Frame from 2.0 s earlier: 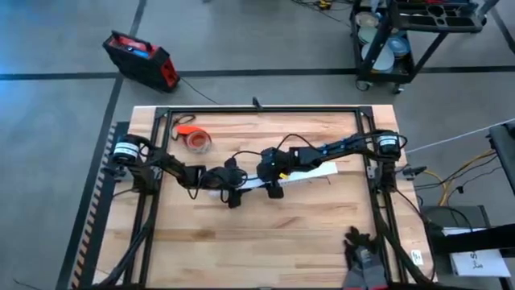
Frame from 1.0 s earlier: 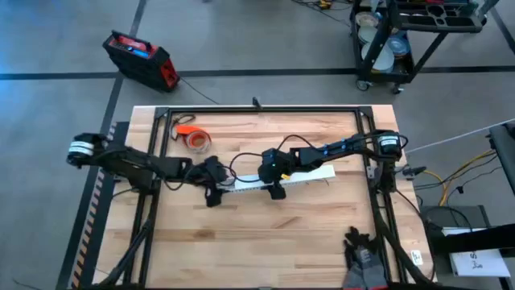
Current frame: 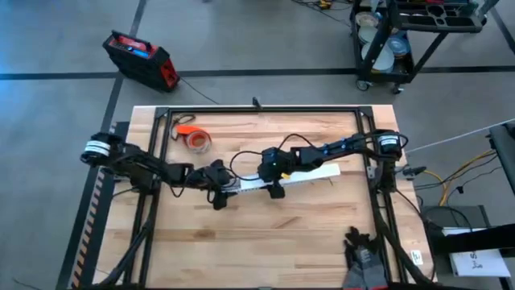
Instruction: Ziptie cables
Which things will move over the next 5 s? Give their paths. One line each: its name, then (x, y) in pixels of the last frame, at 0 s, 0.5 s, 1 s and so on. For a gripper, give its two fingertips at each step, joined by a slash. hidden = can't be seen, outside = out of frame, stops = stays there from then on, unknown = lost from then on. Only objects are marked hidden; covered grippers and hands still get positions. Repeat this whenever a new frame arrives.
right gripper: (258, 175)/(260, 188) (257, 174)/(260, 188) (257, 174)/(260, 188) (257, 174)/(259, 188) (256, 174)/(259, 188) (252, 175)/(254, 189) (248, 177)/(251, 191) (252, 175)/(255, 189) (254, 174)/(258, 188) (250, 175)/(254, 189) (249, 176)/(252, 190)

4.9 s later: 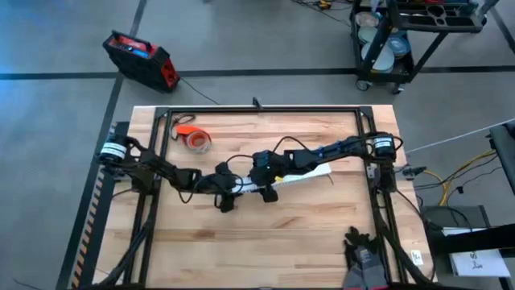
left gripper: (241, 180)/(243, 194) (232, 179)/(235, 194) (224, 179)/(226, 196) (223, 180)/(227, 198) (224, 180)/(229, 198) (225, 181)/(231, 199) (229, 184)/(234, 199) stops

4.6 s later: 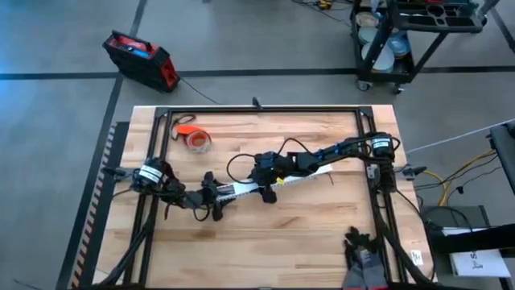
white cable duct cover: (282, 178) (282, 178) (282, 178) (282, 178) (280, 179) (274, 180) (269, 182) stops
left gripper: (230, 185)/(236, 199) (230, 185)/(236, 199) (230, 185)/(236, 199) (230, 185)/(236, 199) (230, 185)/(236, 199) (229, 186)/(235, 199) (229, 186)/(235, 199) (228, 185)/(235, 199) (227, 186)/(231, 203) (224, 189)/(228, 204) (223, 189)/(227, 205)
right gripper: (246, 178)/(249, 192) (246, 178)/(249, 192) (245, 178)/(249, 192) (245, 178)/(249, 192) (244, 179)/(247, 192) (236, 180)/(240, 194) (231, 182)/(234, 196) stops

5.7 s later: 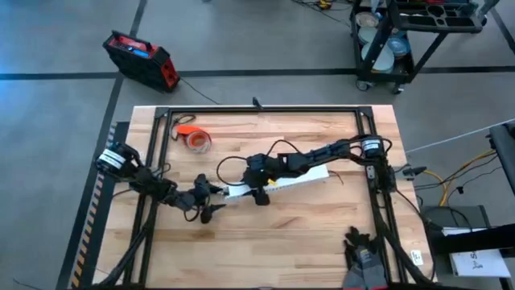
left gripper: (224, 189)/(226, 205) (225, 190)/(227, 205) (226, 188)/(229, 204) (221, 176)/(225, 193) (228, 176)/(232, 194) (230, 179)/(233, 197) (233, 181)/(236, 199) stops

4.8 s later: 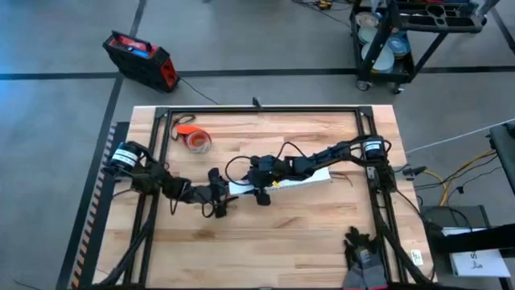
left gripper: (234, 183)/(239, 197) (235, 183)/(240, 197) (235, 183)/(240, 197) (235, 183)/(240, 197) (235, 183)/(240, 197) (235, 183)/(240, 197) (234, 182)/(238, 197) (233, 180)/(237, 196) (228, 174)/(233, 190) (210, 146)/(219, 163) (194, 131)/(207, 144)
right gripper: (241, 179)/(243, 193) (243, 179)/(245, 193) (243, 179)/(245, 193) (243, 179)/(245, 193) (243, 179)/(245, 193) (243, 178)/(245, 193) (244, 174)/(246, 191) (245, 171)/(248, 189) (248, 164)/(251, 183) (261, 145)/(261, 160) (288, 131)/(286, 143)

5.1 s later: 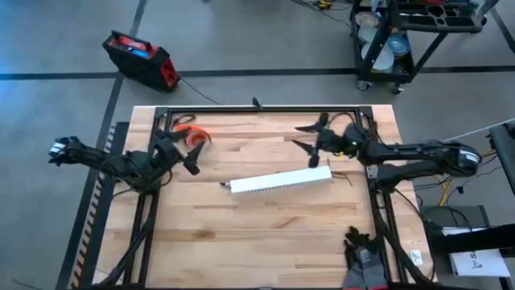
left gripper: (191, 128)/(205, 141) (196, 135)/(204, 153) (204, 165)/(206, 170) (205, 174)/(205, 176) (203, 178)/(203, 179) (201, 181)/(201, 183) (202, 183)/(202, 185) (204, 184)/(204, 186) (206, 186)/(206, 187) stops
right gripper: (295, 128)/(291, 140) (325, 130)/(321, 140) (326, 144)/(324, 155) (326, 148)/(325, 158) (325, 150)/(325, 158) stops

